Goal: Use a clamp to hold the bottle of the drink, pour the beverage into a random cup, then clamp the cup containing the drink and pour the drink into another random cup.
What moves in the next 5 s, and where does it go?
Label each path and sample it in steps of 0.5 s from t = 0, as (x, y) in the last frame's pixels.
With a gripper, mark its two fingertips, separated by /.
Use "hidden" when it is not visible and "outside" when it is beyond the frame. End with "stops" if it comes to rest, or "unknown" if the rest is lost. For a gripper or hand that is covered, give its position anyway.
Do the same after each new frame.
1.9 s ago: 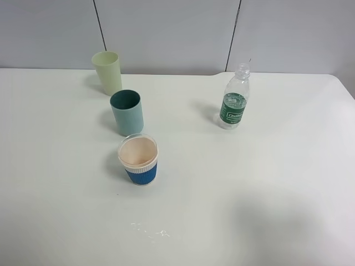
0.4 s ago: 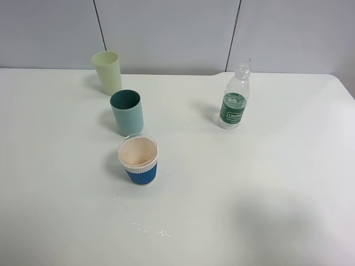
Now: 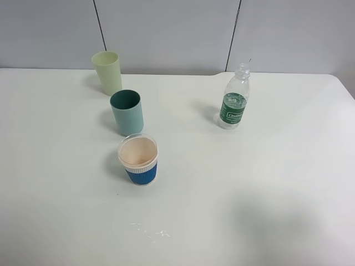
black two-finger gripper: outside outside outside outside outside outside outside outside (34, 110)/(3, 92) (59, 116)/(23, 94) (81, 119)/(51, 94)

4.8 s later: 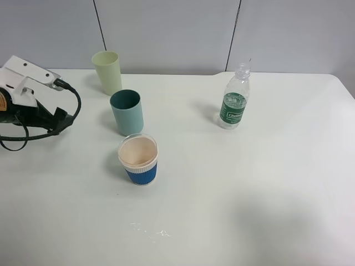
teal cup: (128, 112) (128, 112) (128, 112) (128, 112) (128, 112) (128, 112) (128, 112) (128, 112) (128, 112) (128, 111) (126, 104)
black two-finger gripper: (73, 117)/(40, 93) (90, 122)/(63, 95) (103, 128)/(85, 99) (109, 129)/(94, 100) (116, 129)/(103, 100) (123, 129)/(113, 100) (132, 131)/(120, 100) (137, 130)/(124, 98) (142, 128)/(129, 97) (144, 124)/(132, 100) (142, 117)/(130, 97)

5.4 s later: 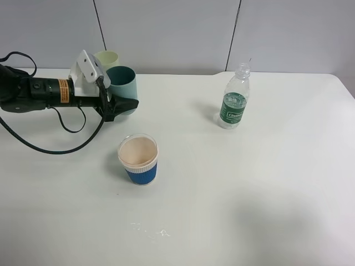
teal cup: (122, 90) (102, 87) (90, 87) (94, 92) (104, 101) (108, 110) (108, 111) (105, 111) (109, 115) (111, 116) (111, 113)
black two-finger gripper: (139, 103)/(125, 83) (122, 100)/(104, 80) (112, 101)/(88, 81) (115, 107)/(87, 85) (123, 117)/(94, 90) (126, 126)/(98, 95) (125, 128)/(99, 96) (121, 129)/(98, 95) (123, 133)/(104, 97) (124, 135)/(107, 97) (122, 132)/(108, 94)

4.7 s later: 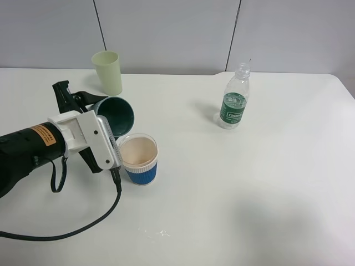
teal cup: (111, 116) (111, 111) (112, 107) (114, 106) (115, 107) (115, 107) (116, 105) (116, 104) (117, 103) (118, 102) (119, 99)
black two-finger gripper: (123, 135)/(108, 97) (122, 131)/(108, 92) (120, 127)/(110, 87) (120, 124)/(113, 84) (120, 125)/(115, 85) (120, 125)/(116, 84) (120, 123)/(117, 82) (119, 120)/(118, 79) (119, 118)/(119, 77) (119, 116)/(121, 75) (119, 113)/(122, 72)

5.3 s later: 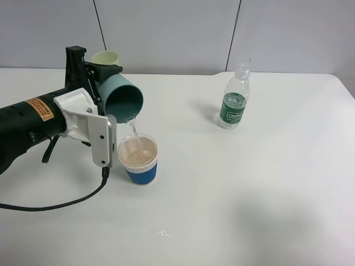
teal cup: (119, 96) (119, 92) (119, 91) (119, 86) (120, 84) (119, 82) (119, 86) (110, 88) (82, 76) (60, 74) (54, 83)
black two-finger gripper: (120, 110)/(123, 69) (120, 104)/(123, 63) (120, 104)/(123, 62) (119, 98)/(123, 56) (118, 95)/(123, 54) (115, 93)/(126, 55) (115, 98)/(127, 60) (123, 103)/(106, 72) (108, 90)/(73, 71) (88, 81)/(53, 69) (81, 86)/(49, 75)

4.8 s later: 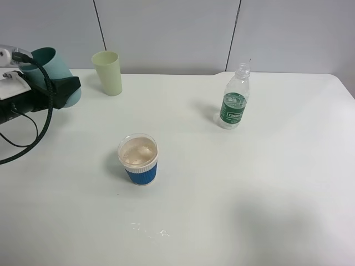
teal cup: (52, 77) (57, 91) (64, 104) (70, 110) (71, 111) stops
black two-finger gripper: (80, 81)/(46, 70) (83, 94)/(52, 82) (87, 108)/(60, 95) (92, 116)/(66, 100) (92, 116)/(66, 101) (93, 116)/(66, 101) (96, 119)/(62, 98) (73, 90)/(30, 71) outside outside outside

